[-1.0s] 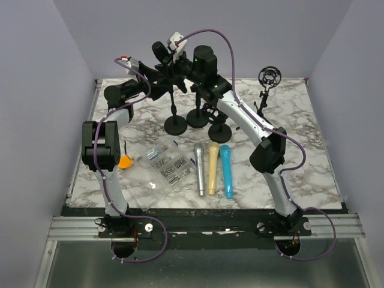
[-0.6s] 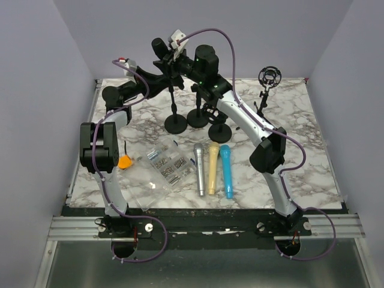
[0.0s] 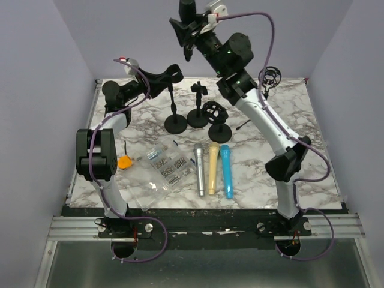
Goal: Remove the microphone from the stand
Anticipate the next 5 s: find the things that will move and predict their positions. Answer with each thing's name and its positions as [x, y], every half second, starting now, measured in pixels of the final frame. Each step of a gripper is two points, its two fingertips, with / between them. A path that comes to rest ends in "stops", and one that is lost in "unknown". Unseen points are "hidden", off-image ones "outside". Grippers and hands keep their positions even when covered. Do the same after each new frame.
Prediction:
black microphone: [188, 28] [243, 79] [245, 140] [244, 167] [240, 169] [241, 169] [246, 170] [249, 170] [253, 170] stops
black round-base microphone stand with clip: [173, 100] [172, 102] [172, 102] [172, 102] [172, 102] [172, 102] [172, 102] [172, 102] [172, 102] [172, 104] [173, 110]
robot's left gripper: [165, 78]/[168, 82] [155, 78]/[165, 82] [141, 83]/[156, 83] [133, 91]/[151, 91] [131, 88]/[149, 89] [132, 88]/[151, 90] [136, 90]/[153, 91] [150, 92]/[159, 84] [158, 85]/[165, 76] [162, 82]/[169, 74] [163, 97]/[171, 90]
robot's right gripper: [171, 18]/[180, 12] [234, 65]/[244, 63] [236, 145]/[244, 145] [240, 161]/[248, 162] [234, 160]/[244, 161] [233, 160]/[248, 162] [232, 147]/[250, 149] [234, 143]/[253, 146] [237, 142]/[256, 145] [237, 143]/[257, 146] [238, 146]/[257, 148]

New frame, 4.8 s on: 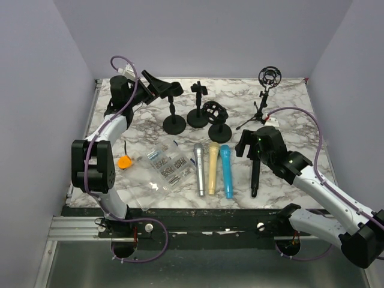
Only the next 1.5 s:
robot's left gripper: [162, 92]/[170, 85] [159, 98]/[170, 90] [124, 85]/[145, 89] [121, 136]/[143, 148]
robot's right gripper: [237, 146]/[256, 149] [240, 145]/[259, 148] [251, 139]/[270, 143] [273, 137]/[290, 140]

